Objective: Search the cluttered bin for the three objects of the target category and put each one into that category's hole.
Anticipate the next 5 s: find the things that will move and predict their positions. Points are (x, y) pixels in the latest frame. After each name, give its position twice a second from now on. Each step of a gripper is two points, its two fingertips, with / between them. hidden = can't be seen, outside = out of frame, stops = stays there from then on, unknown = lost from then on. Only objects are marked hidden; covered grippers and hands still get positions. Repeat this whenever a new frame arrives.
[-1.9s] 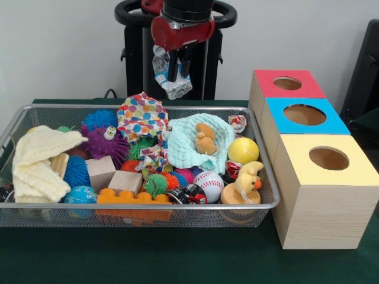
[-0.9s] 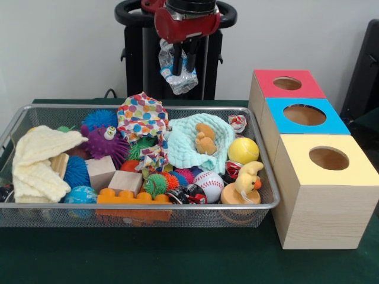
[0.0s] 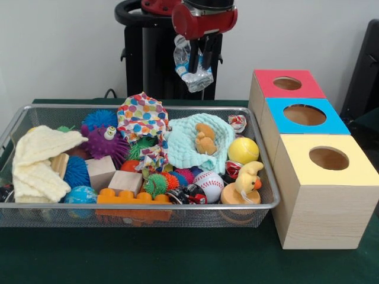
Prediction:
crushed clear plastic bottle: (193, 65) (202, 63) (207, 61) (211, 59) (217, 58) (222, 57) (225, 58) (230, 60) (236, 60) (244, 59) (251, 59)
gripper: (200, 69)/(196, 71) (211, 68)/(207, 69) (214, 65)/(210, 66) (219, 63)/(214, 65) (221, 63)/(216, 64) (229, 61)/(224, 62) (230, 64)/(225, 65) (235, 66)/(230, 66) (240, 66)/(235, 66) (248, 65)/(243, 66) (256, 64)/(251, 65)

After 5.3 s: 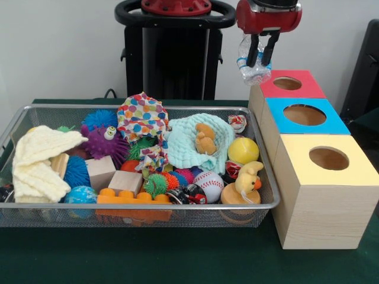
crushed clear plastic bottle: (254, 59) (258, 58) (263, 58) (267, 61) (271, 66) (278, 67) (282, 67) (284, 69) (288, 73) (293, 76) (297, 78)
gripper: (258, 64)/(253, 65) (262, 64)/(257, 64) (266, 64)/(261, 64) (270, 67)/(265, 67) (273, 72)/(268, 72) (281, 72)/(276, 72) (284, 72)/(279, 72) (287, 74)/(282, 74) (289, 78)/(284, 78) (296, 81)/(290, 81) (299, 83)/(294, 83)

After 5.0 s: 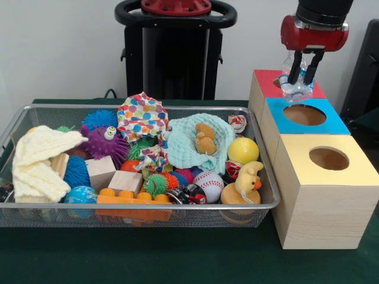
crushed clear plastic bottle: (297, 78) (300, 79) (301, 79) (301, 79) (299, 82) (297, 86) (298, 88) (300, 91) (301, 93) stops
gripper: (299, 82)/(294, 82) (302, 83)/(297, 83) (303, 83)/(298, 83) (303, 83)/(298, 83) (300, 87)/(295, 87) (299, 90)/(294, 90) (299, 93)/(294, 93) (302, 95)/(296, 95) (303, 97)/(298, 97) stops

